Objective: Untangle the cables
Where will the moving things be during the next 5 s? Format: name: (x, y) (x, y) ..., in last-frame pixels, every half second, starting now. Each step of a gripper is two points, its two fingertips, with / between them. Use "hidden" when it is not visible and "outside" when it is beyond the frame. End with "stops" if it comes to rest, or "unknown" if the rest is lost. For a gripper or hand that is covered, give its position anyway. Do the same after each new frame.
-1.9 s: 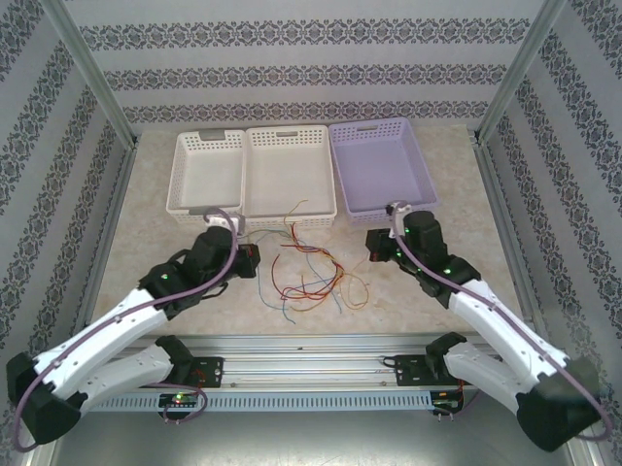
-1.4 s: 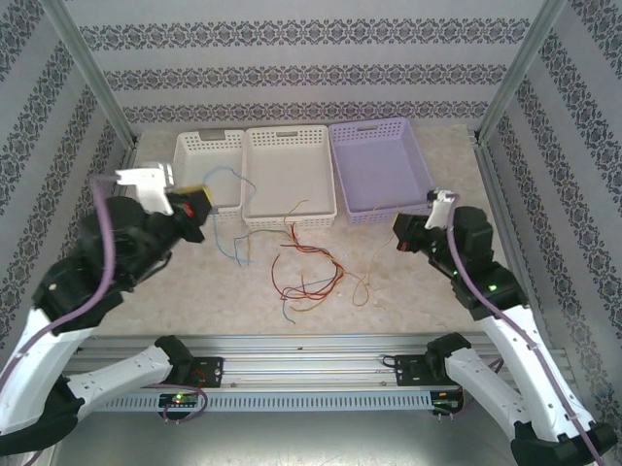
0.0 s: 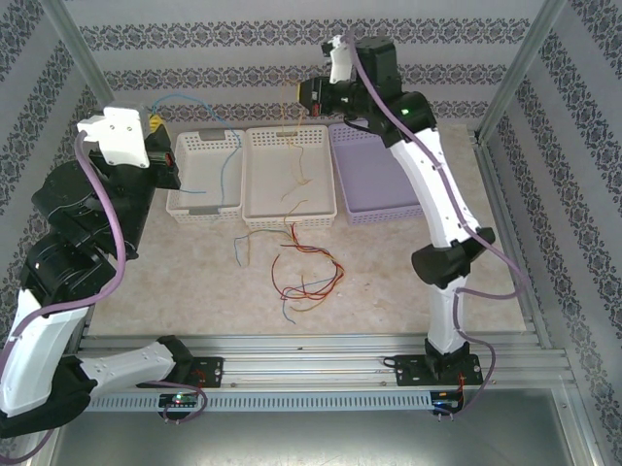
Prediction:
blue cable: (205, 149) (206, 161) (218, 165) (200, 161) (200, 165) (207, 170) (214, 176) stops
yellow cable: (294, 144) (290, 167) (281, 183) stops
yellow cable: (310, 257) (310, 257) (310, 257) (310, 257) (310, 257) (310, 257) (310, 257) (310, 261) (309, 266) (308, 268) (299, 266)
robot's left gripper: (156, 119)/(156, 119) (164, 132)/(164, 132) (172, 135)/(173, 135) (165, 119)/(165, 119) (186, 122)/(186, 122) (195, 147)/(208, 144) (188, 149)/(223, 139) (208, 228)/(242, 220) (207, 244)/(239, 235) (217, 259)/(247, 250) (257, 269)/(283, 264)
robot's right gripper: (299, 92)/(299, 92) (296, 128)/(296, 128) (286, 139)/(304, 136) (321, 156)/(348, 145) (378, 231)/(402, 216) (368, 244)/(391, 232) (344, 257)/(368, 246) (302, 289)/(324, 273) (295, 297)/(305, 288) (296, 265)/(296, 265) (302, 221)/(302, 221)

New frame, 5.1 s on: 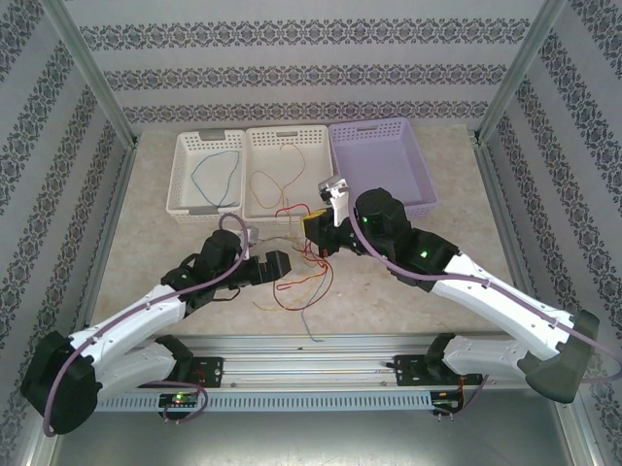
blue cable: (299, 274) (305, 271) (312, 272) (316, 270) (319, 266) (324, 253) (375, 234) (391, 224) (391, 242) (391, 260) (391, 273)
yellow cable: (297, 266) (305, 258) (306, 256) (307, 253) (301, 248) (297, 251) (298, 237) (279, 231) (239, 222) (149, 199) (144, 193)
yellow cable: (300, 261) (306, 259) (310, 260) (312, 261) (314, 257) (331, 249) (379, 231) (379, 227) (382, 241) (395, 255) (404, 267)
red cable: (307, 268) (315, 263) (317, 261) (317, 258) (314, 253) (321, 256) (300, 239) (263, 238) (244, 227) (203, 194) (204, 183)
red cable: (304, 262) (312, 252) (317, 248) (318, 244) (328, 233) (351, 231) (397, 203) (407, 203) (408, 216) (424, 234) (421, 250)
robot's left gripper: (266, 269)/(290, 263) (297, 265)/(312, 261) (316, 272)/(329, 272) (319, 273)/(325, 274) (317, 272)/(317, 272) (277, 265)/(278, 265) (246, 266)/(247, 266) (215, 253)/(216, 254) (181, 244)/(182, 245) (143, 237)/(145, 237) (161, 234)/(162, 234)
robot's right gripper: (302, 220)/(302, 220) (313, 206)/(313, 206) (316, 195)/(316, 195) (312, 196)/(312, 196) (336, 180)/(336, 180) (387, 182)/(387, 182) (439, 179)/(439, 179) (465, 187)/(465, 187) (477, 204)/(477, 204) (478, 213)/(478, 213) (453, 212)/(453, 212)

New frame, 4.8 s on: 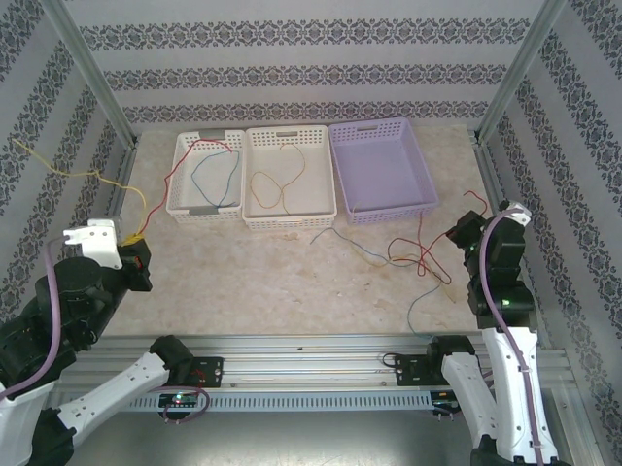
yellow cable: (94, 184) (218, 205) (262, 222) (281, 226) (288, 232) (292, 240) (297, 247) (289, 241) (278, 232) (276, 193) (285, 179)
yellow cable: (403, 264) (404, 271) (393, 279) stops
red cable: (178, 175) (243, 197) (283, 219) (311, 223) (320, 225) (324, 228) (328, 231) (345, 230) (366, 228) (399, 207) (421, 190)
red cable: (433, 245) (403, 258) (379, 277) (374, 282) stops
robot's left gripper: (143, 236)/(144, 236) (199, 234)/(200, 234) (240, 247)/(241, 247) (260, 248)/(260, 248) (279, 267)/(280, 267) (282, 268)/(283, 269) (282, 273)/(283, 273) (279, 276)/(280, 276) (265, 264)/(266, 265) (263, 210)/(264, 211) (276, 193)/(277, 193)
robot's right gripper: (471, 215)/(471, 215) (408, 217)/(409, 217) (361, 223)/(378, 223) (307, 242)/(321, 236) (298, 235)/(309, 232) (306, 232)/(307, 232) (311, 242)/(311, 242) (327, 247)/(327, 247) (357, 237)/(357, 237) (385, 216)/(385, 215) (403, 196)/(403, 196)

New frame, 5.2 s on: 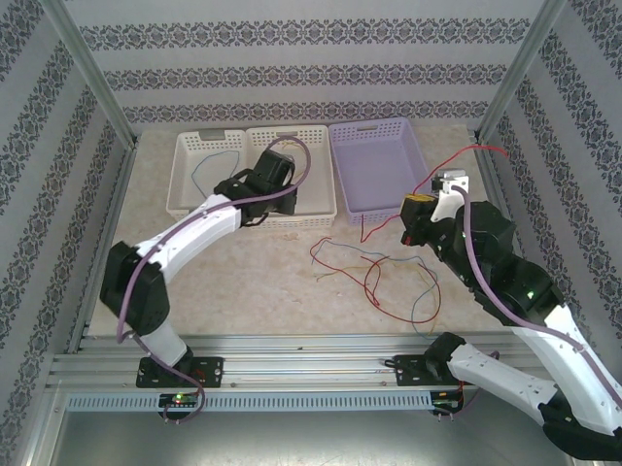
yellow cable: (279, 181) (279, 181) (286, 175) (286, 175) (286, 175) (286, 175) (287, 175) (290, 173) stops
red cable: (427, 187) (430, 189) (429, 193) (429, 194) (428, 196) (428, 197) (428, 198) (427, 198) (423, 199) stops
robot's left gripper: (284, 196)/(285, 196) (287, 210)/(288, 210) (288, 202)/(294, 203) (278, 188)/(303, 189) (269, 191)/(294, 194) (275, 200)/(295, 203) (286, 199)/(286, 199) (282, 175)/(283, 175) (273, 186)/(273, 186) (276, 180)/(280, 180) (269, 161)/(294, 165)
robot's right gripper: (406, 197)/(406, 197) (410, 201)/(410, 201) (407, 205)/(408, 205) (407, 206)/(407, 206) (408, 210)/(408, 210) (407, 210)/(408, 210) (407, 211)/(408, 211) (408, 211)/(408, 211) (404, 211)/(404, 211) stops

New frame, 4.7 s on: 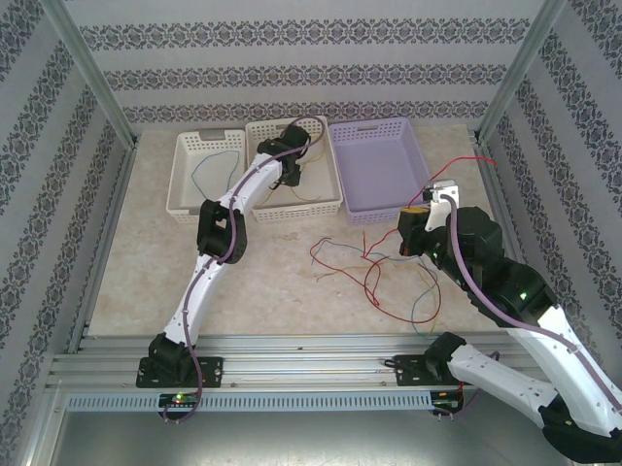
red cable: (421, 199) (419, 200) (431, 173) (422, 152) (397, 150) (381, 159) (370, 165) (362, 167) stops
robot's left gripper: (273, 177)/(285, 179) (266, 142)/(298, 145) (252, 130)/(289, 130) (226, 172)/(264, 171) (222, 188)/(258, 187) (218, 187)/(255, 185) (217, 186)/(254, 184) (218, 187)/(255, 185) (233, 194)/(269, 195) (244, 199)/(279, 202) (248, 200)/(283, 204)
robot's right gripper: (402, 211)/(402, 211) (400, 212)/(400, 212) (408, 185)/(408, 185) (407, 158)/(407, 158) (388, 154)/(388, 154) (366, 176)/(366, 176) (356, 181)/(364, 182) (361, 158)/(378, 159) (383, 177)/(409, 179) (399, 259)/(425, 262) (397, 271)/(406, 272)

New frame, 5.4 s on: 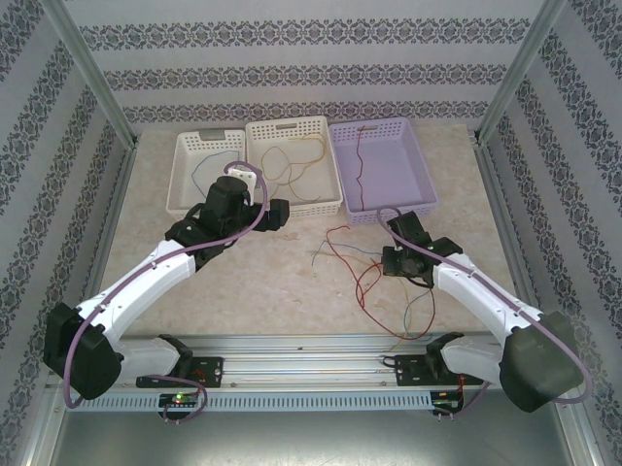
blue cable: (384, 275) (384, 275) (379, 274) (373, 274) stops
yellow cable: (381, 283) (381, 283) (362, 266) (337, 245) (322, 214) (309, 180) (295, 146) (295, 159) (297, 170) (294, 163) (294, 161)
red cable: (374, 288) (374, 288) (364, 294) (352, 301) stops
robot's left gripper: (248, 200)/(283, 204) (248, 200)/(283, 204) (248, 199)/(283, 204) (248, 199)/(283, 204) (248, 199)/(283, 204) (215, 189)/(254, 191) (204, 186)/(245, 187) (205, 186)/(246, 187) (211, 187)/(250, 189) (214, 188)/(254, 191) (226, 191)/(264, 196)
robot's right gripper: (390, 263)/(395, 264) (380, 270)/(399, 270) (382, 282)/(383, 282) (346, 224)/(347, 223) (346, 183)/(347, 183) (326, 137)/(327, 137) (305, 139)/(306, 139) (310, 159)/(311, 159) (314, 173)/(319, 172) (308, 165)/(326, 165) (322, 127)/(348, 126)

